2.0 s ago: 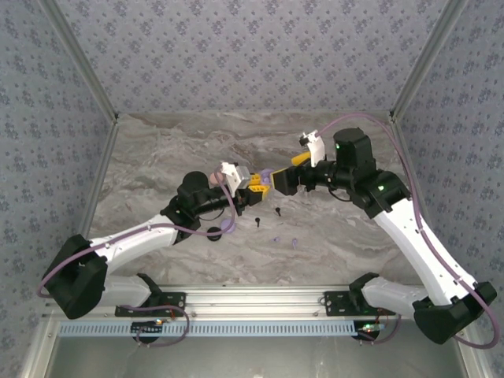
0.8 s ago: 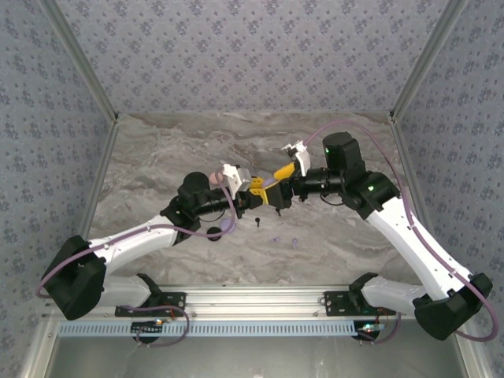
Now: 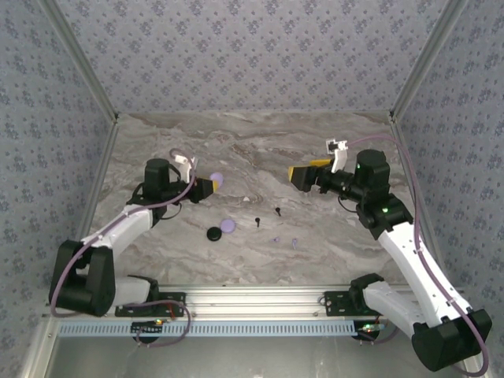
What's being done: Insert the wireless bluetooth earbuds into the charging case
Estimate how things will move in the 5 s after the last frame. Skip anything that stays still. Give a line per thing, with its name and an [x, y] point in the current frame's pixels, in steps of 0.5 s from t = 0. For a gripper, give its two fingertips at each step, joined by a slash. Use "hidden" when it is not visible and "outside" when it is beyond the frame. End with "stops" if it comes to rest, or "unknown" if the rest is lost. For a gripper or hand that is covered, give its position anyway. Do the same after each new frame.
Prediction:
purple round charging case: [216, 180] [214, 201] [214, 204] [214, 204] hidden hidden hidden hidden hidden [214, 204] [214, 204]
robot's left gripper: [214, 183]/[217, 184] [213, 207]/[216, 206] [210, 205]/[218, 203] [199, 196]/[212, 193] [170, 178]/[193, 177] [165, 181]/[189, 179] [162, 182]/[188, 180] [162, 182]/[188, 180] [174, 182]/[196, 182] [214, 175]/[225, 185] [236, 179]/[242, 189]
robot's right gripper: [290, 169]/[309, 164] [290, 170]/[309, 165] [292, 171]/[311, 166] [294, 177]/[315, 172] [249, 206]/[271, 195] [228, 227]/[245, 215] [227, 233]/[241, 221] [225, 232]/[237, 222] [235, 223]/[244, 213] [248, 188]/[257, 173] [245, 190]/[252, 174]

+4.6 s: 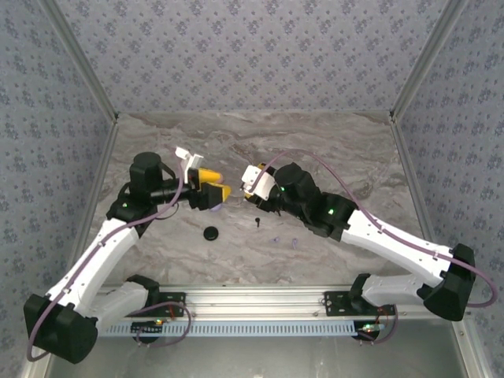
robot's left gripper: [220, 177]/[229, 188] [239, 180]/[245, 189] [246, 183]/[247, 186] [247, 183]/[249, 187] [248, 177]/[251, 182] [248, 177]/[251, 182] [249, 179]/[251, 184] [242, 179]/[245, 184] stops
robot's right gripper: [248, 187]/[256, 172] [245, 191]/[251, 174] [245, 194]/[252, 173] [269, 182]/[288, 155] [259, 183]/[273, 161] [256, 173]/[271, 152] [261, 166]/[278, 147] [284, 181]/[303, 176] [280, 233]/[295, 230] [267, 233]/[283, 228] [269, 238]/[282, 232]

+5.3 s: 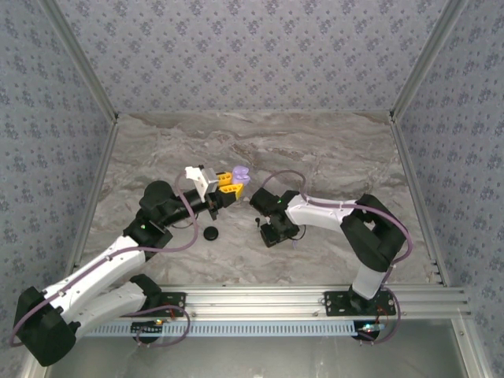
robot's right gripper: [271, 241]/[284, 235] [275, 243]/[286, 238] [271, 238]/[281, 234] [273, 239]/[279, 236] [272, 218]/[277, 216] [263, 168]/[269, 165] [247, 168]/[252, 164] [243, 170]/[249, 166] [244, 172]/[249, 168] [245, 170]/[250, 166] [245, 167]/[250, 162]

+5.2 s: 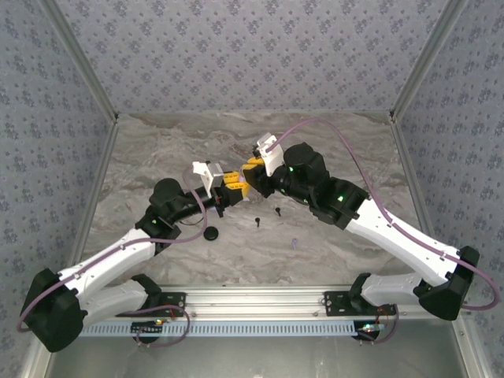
robot's left gripper: [246, 178]/[249, 183] [247, 178]/[249, 182] [247, 178]/[249, 182] [246, 178]/[249, 182] [237, 177]/[240, 180] [240, 180]/[243, 183] [249, 178]/[252, 181] [254, 175]/[257, 178] stops
robot's right gripper: [244, 167]/[249, 163] [243, 166]/[248, 162] [241, 167]/[246, 162] [246, 164]/[251, 160] [284, 161]/[290, 159] [286, 168]/[292, 167] [270, 162]/[276, 160] [251, 160]/[256, 157] stops

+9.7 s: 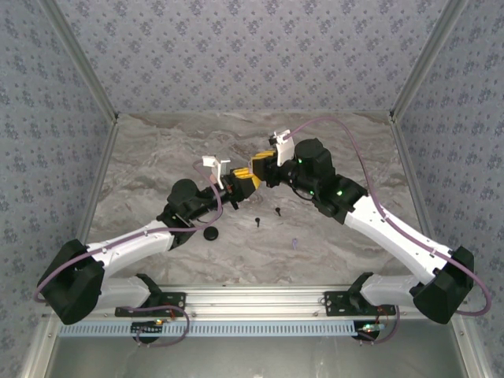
robot's right gripper: [252, 161]/[257, 158] [253, 162]/[258, 160] [253, 164]/[260, 161] [253, 163]/[260, 159] [252, 160]/[261, 156] [260, 151]/[278, 142] [265, 173]/[279, 166] [260, 176]/[274, 168] [256, 180]/[267, 174] [252, 179]/[263, 173] [250, 179]/[261, 172]

